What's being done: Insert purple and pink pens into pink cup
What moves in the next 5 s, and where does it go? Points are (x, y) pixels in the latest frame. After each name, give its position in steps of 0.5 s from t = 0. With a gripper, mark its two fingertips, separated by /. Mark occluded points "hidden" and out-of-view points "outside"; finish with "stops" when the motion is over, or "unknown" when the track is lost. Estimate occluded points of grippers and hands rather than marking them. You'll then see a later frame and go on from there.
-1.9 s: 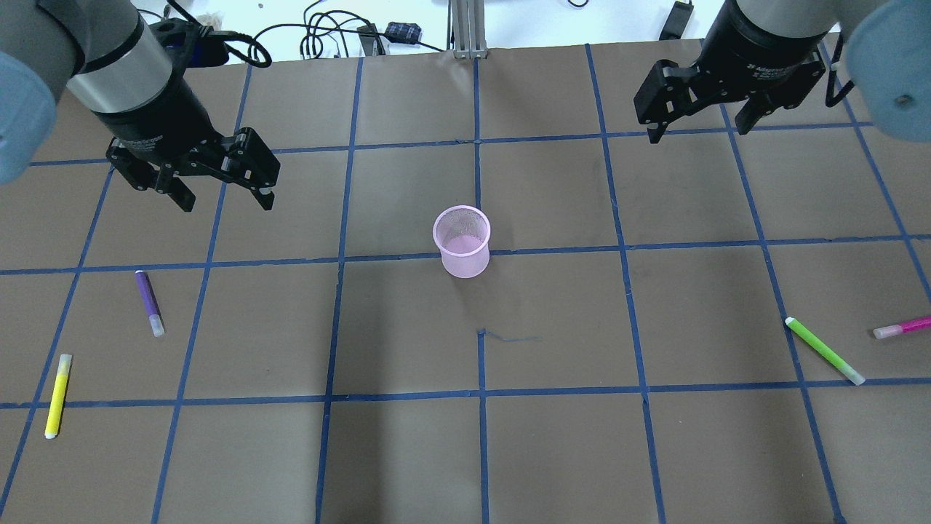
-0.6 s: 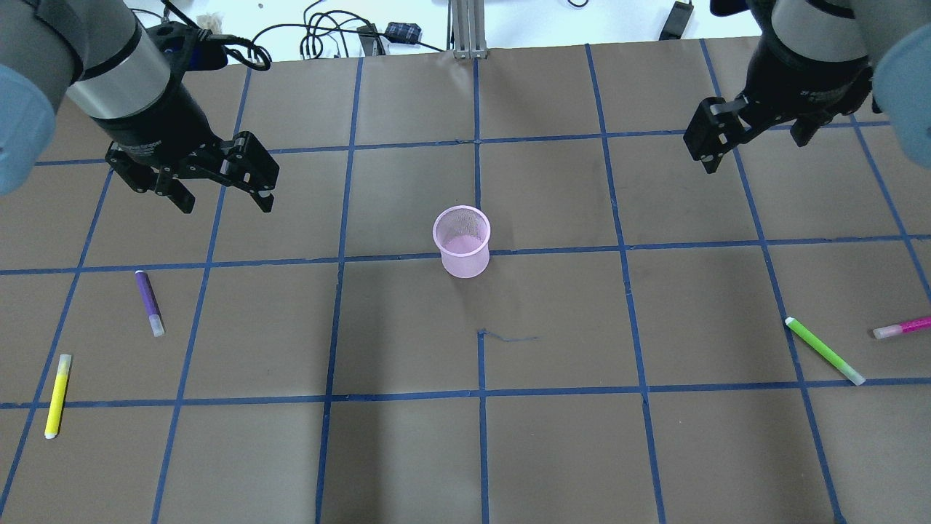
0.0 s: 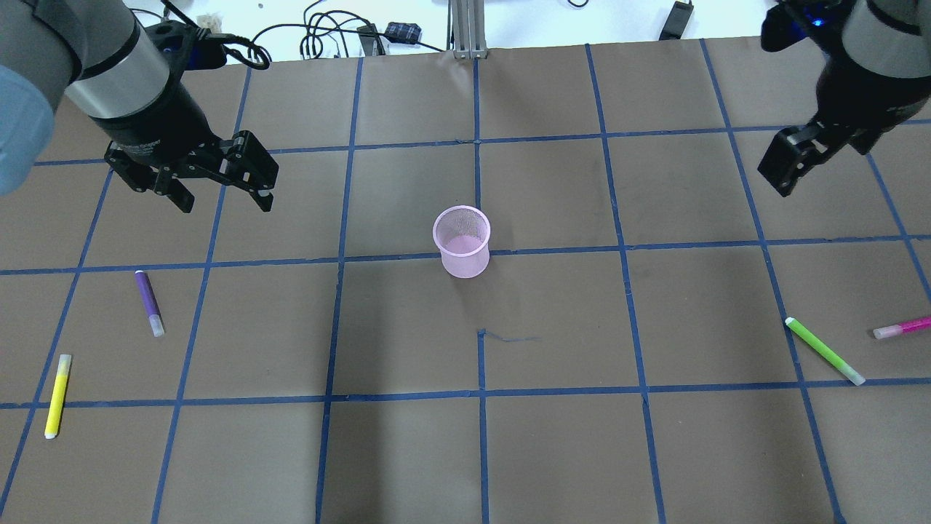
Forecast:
pink pen: (909, 326) (909, 326) (909, 326) (909, 326) (909, 326) (909, 326) (909, 326) (913, 331) (917, 332) (903, 286) (820, 243)
robot's left gripper: (196, 207)/(268, 206) (196, 207)/(268, 206) (199, 208)/(270, 207) (193, 202)/(264, 200) (156, 205)/(223, 192) (68, 227)/(129, 203) (59, 252)/(113, 229) (85, 264)/(135, 242) (105, 274)/(152, 253) (114, 280)/(159, 259) (122, 281)/(159, 264)
robot's right gripper: (784, 188)/(860, 148) (877, 210)/outside outside outside outside outside outside outside outside outside (863, 219)/(858, 208)

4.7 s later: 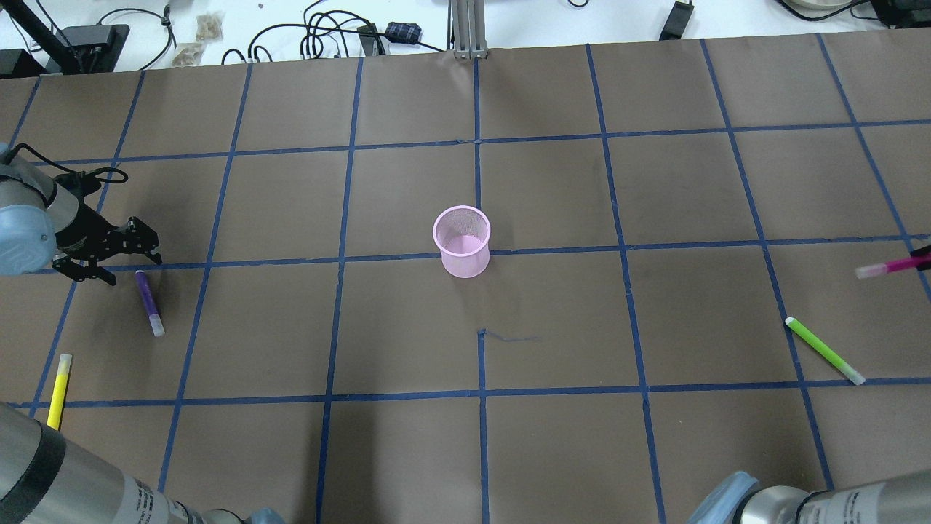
purple pen: (150, 303) (150, 303) (150, 302) (145, 288) (132, 253) (130, 236) (132, 239) (132, 239) (135, 237) (183, 201) (267, 187)
pink pen: (896, 265) (777, 231) (658, 200) (554, 208) (493, 216) (470, 221) hidden hidden (467, 233) stops
robot's left gripper: (116, 281)/(159, 261) (124, 281)/(159, 265) (138, 278)/(151, 272) (135, 265)/(144, 261) (120, 220)/(129, 216) (119, 203)/(128, 199) (122, 206)/(131, 202) (122, 205)/(132, 201) (124, 202)/(134, 199) (167, 167)/(177, 164) (266, 126)/(275, 123)
robot's right gripper: outside/(929, 255) (814, 205)/(810, 195) (688, 202)/(685, 191) (575, 213)/(575, 202) (526, 221)/(526, 211) (509, 216)/(508, 206) (498, 225)/(496, 214) (498, 235)/(494, 215) (512, 235)/(502, 181) (588, 191)/(588, 126) (701, 177)/(720, 104)

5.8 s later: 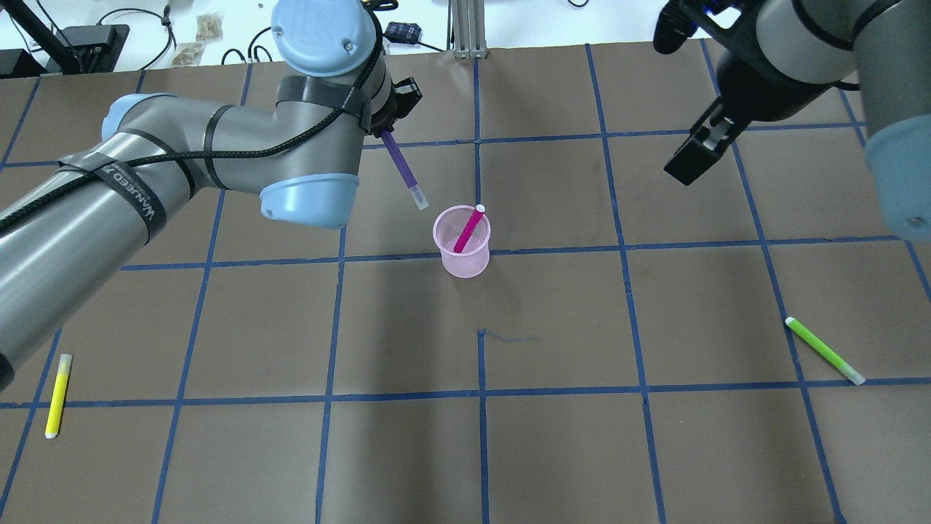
purple pen: (403, 169) (426, 182) (447, 195) (452, 211) (454, 220) hidden hidden hidden hidden (451, 234) (451, 234)
robot's left gripper: (377, 131)/(387, 126) (403, 142)/(413, 137) (417, 152)/(426, 147) (421, 159)/(430, 155) (420, 165)/(429, 161) (422, 169)/(431, 164) (425, 175)/(434, 170) (415, 182)/(455, 164) (396, 173)/(449, 153) (356, 172)/(413, 157) (269, 170)/(334, 158)
robot's right gripper: (674, 170)/(724, 108) (631, 160)/(696, 112) (626, 142)/(701, 110) (617, 140)/(698, 131) (623, 143)/(705, 138) (624, 152)/(706, 148) stops

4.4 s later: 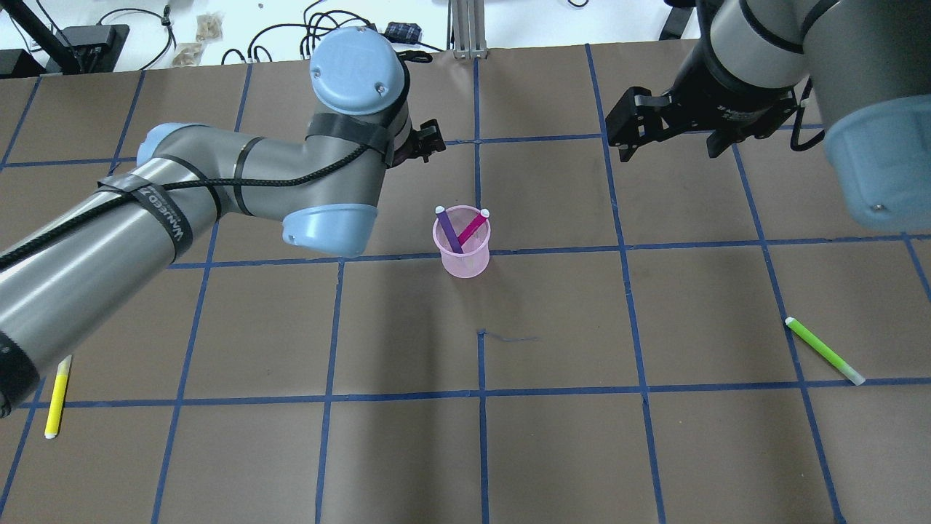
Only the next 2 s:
robot's left gripper: (366, 173)/(422, 157) (283, 167)/(346, 154) (232, 180)/(300, 167) (215, 189)/(284, 188) (207, 190)/(274, 194)

